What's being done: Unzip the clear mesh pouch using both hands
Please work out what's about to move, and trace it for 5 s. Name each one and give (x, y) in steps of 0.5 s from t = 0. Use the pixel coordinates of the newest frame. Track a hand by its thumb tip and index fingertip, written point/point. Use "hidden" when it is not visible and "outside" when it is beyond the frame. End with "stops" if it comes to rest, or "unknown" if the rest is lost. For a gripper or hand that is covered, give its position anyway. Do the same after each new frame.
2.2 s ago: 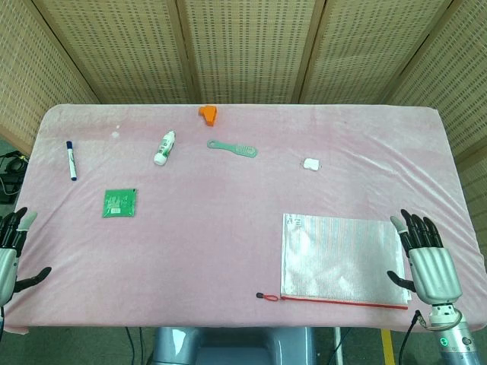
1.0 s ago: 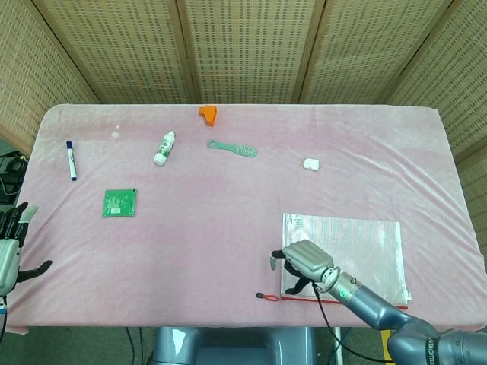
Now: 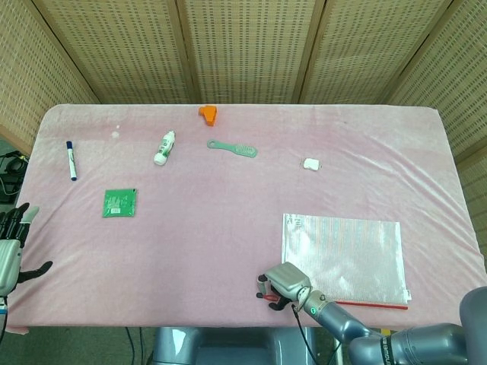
clear mesh pouch with red zipper: (343, 260) (343, 260) (343, 260) (343, 260) (341, 260) (332, 260) (312, 257) (293, 257) (279, 260) stops
left robot hand: (52, 262)/(38, 207) (51, 262)/(38, 207) (51, 262)/(38, 207) (52, 262)/(38, 207) (51, 263)/(37, 207) (51, 263)/(36, 207) (50, 263)/(34, 206) (56, 259)/(43, 203) (83, 251)/(79, 196) (161, 247)/(169, 209) (211, 252)/(221, 225)
right robot hand: (269, 305)/(264, 294) (271, 302)/(267, 294) (271, 302)/(268, 296) (272, 302)/(270, 297) (269, 298)/(267, 294) (263, 288)/(262, 285) (253, 269)/(253, 265) (245, 259)/(245, 255) (240, 257)/(240, 253) (239, 250)/(239, 246) (238, 244)/(238, 240)

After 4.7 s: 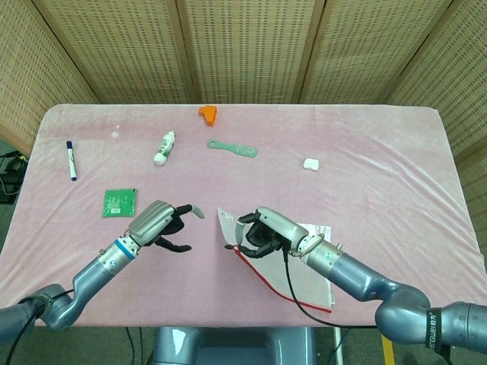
clear mesh pouch with red zipper: (279, 258) (280, 256) (281, 255) (281, 254) (281, 252) (277, 246) (272, 234) (267, 223) (262, 213) (242, 202) (231, 197)
left robot hand: (190, 248)/(203, 217) (224, 255)/(232, 230) (233, 243)/(237, 239) (236, 239)/(238, 236) (237, 235)/(240, 231) (237, 229)/(240, 227) (238, 226)/(241, 224) (238, 223)/(242, 221) (237, 217)/(241, 214) (226, 202)/(229, 200) (204, 184)/(207, 181)
right robot hand: (239, 247)/(239, 243) (237, 242)/(237, 238) (241, 243)/(241, 239) (244, 241)/(244, 238) (250, 245)/(250, 242) (255, 252)/(256, 249) (256, 251)/(257, 248) (256, 251)/(258, 248) (261, 252)/(263, 249) (277, 249)/(277, 246) (296, 243)/(297, 240)

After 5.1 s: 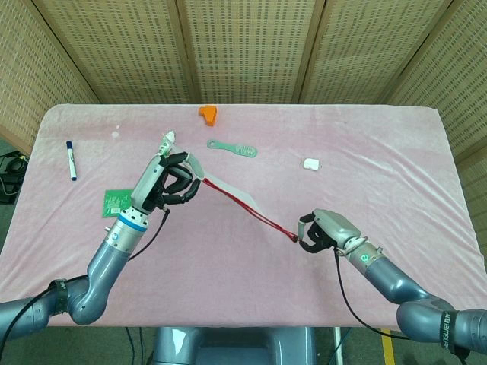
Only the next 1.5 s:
clear mesh pouch with red zipper: (230, 196) (233, 197) (232, 196) (216, 219)
left robot hand: (199, 180)/(202, 177) (184, 172)/(186, 168) (181, 168)/(183, 163) (183, 202)/(180, 138)
right robot hand: (300, 242)/(301, 238) (314, 240)/(314, 237) (314, 241)/(314, 238) (318, 252)/(312, 199)

